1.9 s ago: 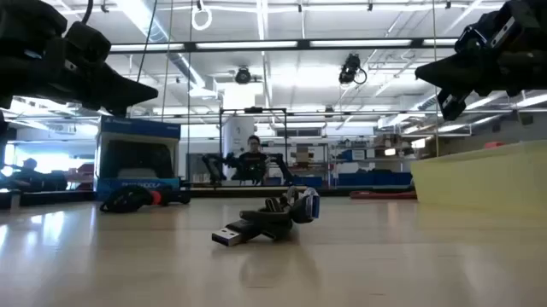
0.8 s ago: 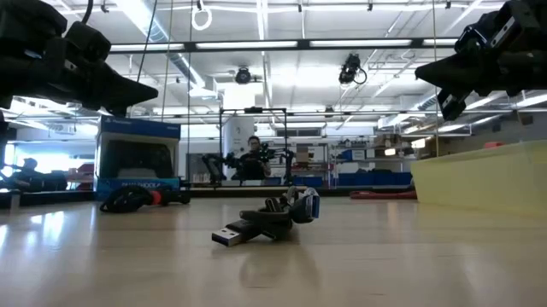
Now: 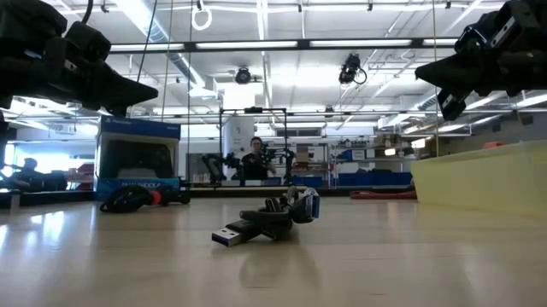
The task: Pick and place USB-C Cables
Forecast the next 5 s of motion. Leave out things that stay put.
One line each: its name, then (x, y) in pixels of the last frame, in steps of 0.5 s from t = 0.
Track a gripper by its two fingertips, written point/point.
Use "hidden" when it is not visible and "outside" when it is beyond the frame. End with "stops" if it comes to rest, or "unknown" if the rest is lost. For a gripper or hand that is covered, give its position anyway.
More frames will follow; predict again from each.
robot's left gripper: (158, 96)/(157, 95) (158, 96)/(157, 95) (158, 95)/(157, 94) (163, 26)/(162, 22) outside outside outside outside outside outside outside
robot's right gripper: (417, 73)/(416, 74) (416, 73)/(416, 74) (416, 73)/(416, 74) (416, 73)/(416, 74) (415, 67)/(414, 68) outside outside outside outside (309, 36)/(311, 43) (367, 113)/(372, 118)

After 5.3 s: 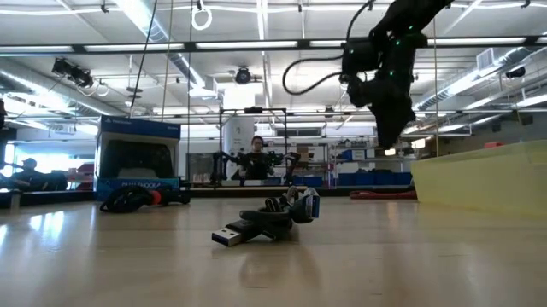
red coiled cable: (390, 194) (390, 194) (390, 194) (390, 194) (392, 194) (396, 194) (415, 148) (434, 101) (454, 78) (476, 90) (493, 99)
robot's right gripper: (380, 149)/(384, 152) (392, 180)/(395, 179) (392, 182)/(395, 180) (386, 184)/(391, 180) (411, 201)/(414, 197) (414, 202)/(415, 201) (401, 171)/(402, 171) (426, 87)/(426, 88) (484, 76)/(486, 76) (494, 88)/(499, 88) (490, 88)/(506, 89)

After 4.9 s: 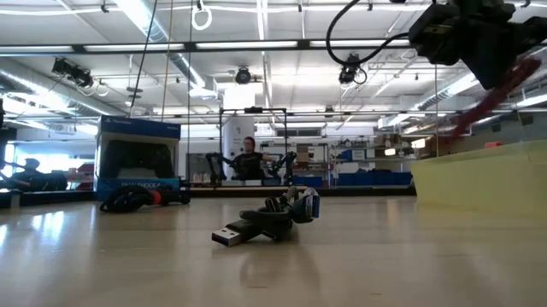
robot's right gripper: (492, 89)/(504, 89) (485, 71)/(514, 77) (520, 1)/(532, 32) outside outside outside outside outside outside outside (526, 70)/(528, 71)

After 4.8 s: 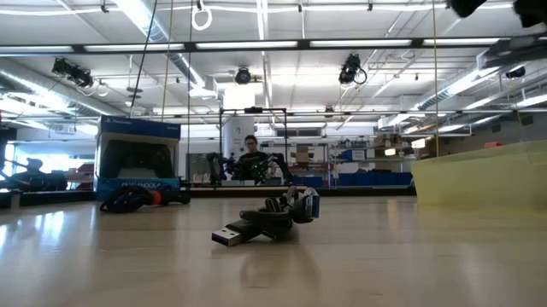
robot's left gripper: outside outside outside outside outside (204, 89)/(216, 88) (181, 103)/(194, 102) (138, 148)/(153, 148) (122, 171)/(140, 171) (136, 193)/(155, 192) (132, 205)/(142, 203)
robot's right gripper: outside (494, 113)/(496, 113) (510, 142)/(512, 142) (500, 151)/(519, 147) (423, 87)/(435, 96) (411, 34)/(416, 48) (413, 24)/(418, 37) (414, 21)/(419, 34) (400, 17)/(407, 30) (393, 16)/(402, 30) (391, 19)/(401, 33)

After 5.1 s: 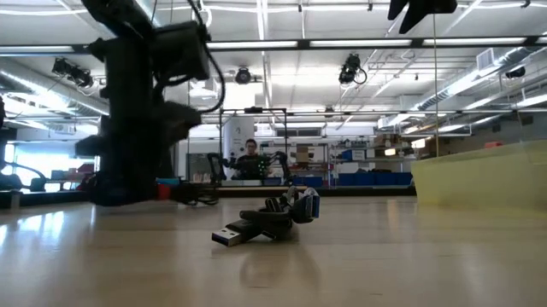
black cable with red strap: (152, 192) (275, 49) hidden hidden hidden (403, 36) (484, 64) (508, 113) hidden hidden hidden
robot's left gripper: (144, 198)/(149, 196) (271, 51)/(272, 49) outside outside outside (258, 14)/outside (268, 5)/outside outside outside (265, 25)/(278, 11) (290, 95)/(305, 86)
robot's right gripper: (389, 21)/(400, 34) (362, 11)/(373, 27) outside outside outside (392, 44)/(392, 45) (461, 78)/(461, 78) (481, 133)/(482, 133) (494, 141)/(508, 141) (449, 105)/(463, 112) outside/(406, 15)

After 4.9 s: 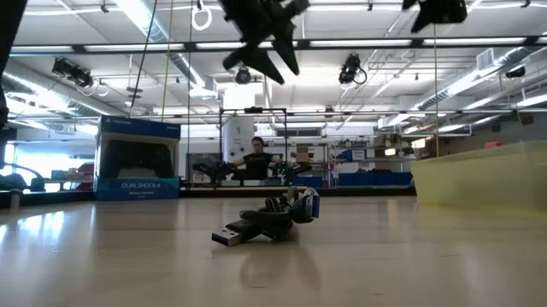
light gray bundled cable: (299, 195) (299, 195) (299, 195) (299, 195) (301, 195) (304, 195) (306, 195) (339, 117) hidden hidden hidden
robot's left gripper: (285, 83)/(299, 73) (291, 141)/(308, 136) (295, 166)/(311, 163) (295, 184)/(311, 183) (288, 200)/(304, 200) (292, 201)/(305, 201) (301, 202)/(308, 201) (336, 130)/(342, 127) outside outside outside
robot's right gripper: (403, 9)/(412, 31) outside outside outside outside outside outside outside outside outside outside

